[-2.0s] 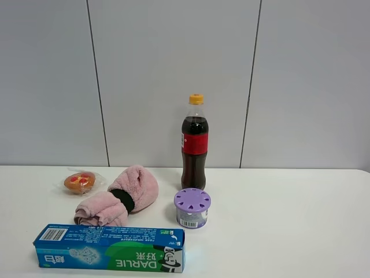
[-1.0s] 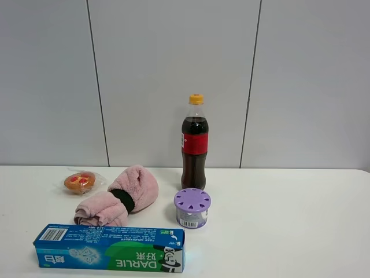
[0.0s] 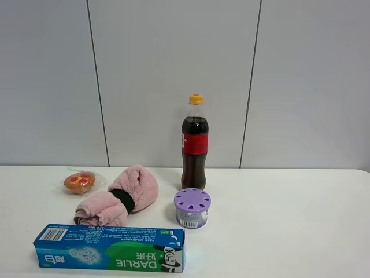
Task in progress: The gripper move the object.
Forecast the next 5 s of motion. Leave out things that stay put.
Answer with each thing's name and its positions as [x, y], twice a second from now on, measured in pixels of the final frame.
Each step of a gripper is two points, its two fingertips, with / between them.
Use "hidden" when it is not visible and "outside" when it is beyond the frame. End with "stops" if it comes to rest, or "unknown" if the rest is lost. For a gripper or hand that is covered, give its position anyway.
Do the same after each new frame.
black robot gripper: outside outside [342, 88]/[369, 87] [174, 131]/[212, 117] [103, 213]/[120, 195] [104, 242]/[117, 220] [108, 252]/[118, 234] [112, 265]/[120, 248] [112, 274]/[120, 258] [110, 274]/[119, 258] [114, 268]/[124, 253]

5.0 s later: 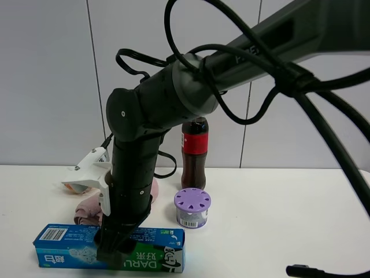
blue and green Darlie toothpaste box: [109, 248] [109, 248] [111, 248] [93, 240] [97, 146] [186, 73] [265, 33] [322, 115] [286, 188] [262, 191] [249, 192]
black robot gripper: [114, 268]/[124, 253] [113, 268]/[127, 254] [112, 267]/[126, 255] [110, 256]/[124, 244] [107, 167]/[128, 159] [175, 83]/[199, 75] [238, 32]/[274, 23] [300, 113]/[333, 103] [271, 188]/[296, 182] [249, 192]/[271, 187] [237, 193]/[258, 190]

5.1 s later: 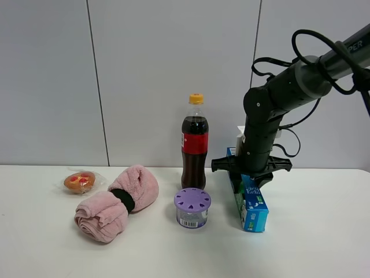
black robot gripper: [236, 193]/[256, 190] [233, 181]/[261, 179] [238, 127]/[272, 121] [247, 29]/[285, 17] [282, 16]/[330, 1] outside outside outside outside outside outside

